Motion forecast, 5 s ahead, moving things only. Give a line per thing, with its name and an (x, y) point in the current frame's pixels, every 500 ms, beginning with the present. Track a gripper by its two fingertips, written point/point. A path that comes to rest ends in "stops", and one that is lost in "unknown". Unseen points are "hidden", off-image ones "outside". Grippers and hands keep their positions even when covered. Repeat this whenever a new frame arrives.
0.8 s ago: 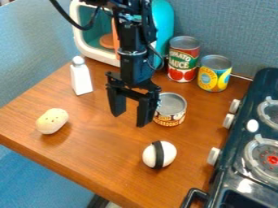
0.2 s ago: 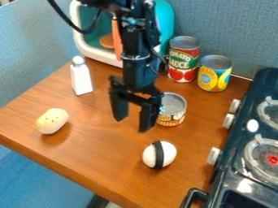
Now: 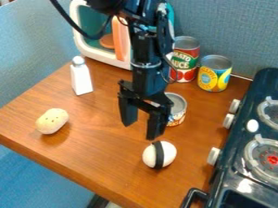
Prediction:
white toy sushi with black band: (159, 155) (159, 155) (159, 154) (158, 152) (142, 136) (126, 117) (120, 109) (115, 102) (114, 100) (112, 101) (111, 102)
black robot gripper: (129, 125)/(152, 139) (139, 138)/(160, 156) (146, 149)/(164, 167) (146, 154)/(160, 168) (131, 140)/(146, 153) (117, 123)/(132, 131) (110, 115)/(127, 122) (105, 109)/(122, 113) (103, 107)/(120, 111) (97, 110)/(120, 115) (89, 90)/(116, 97)

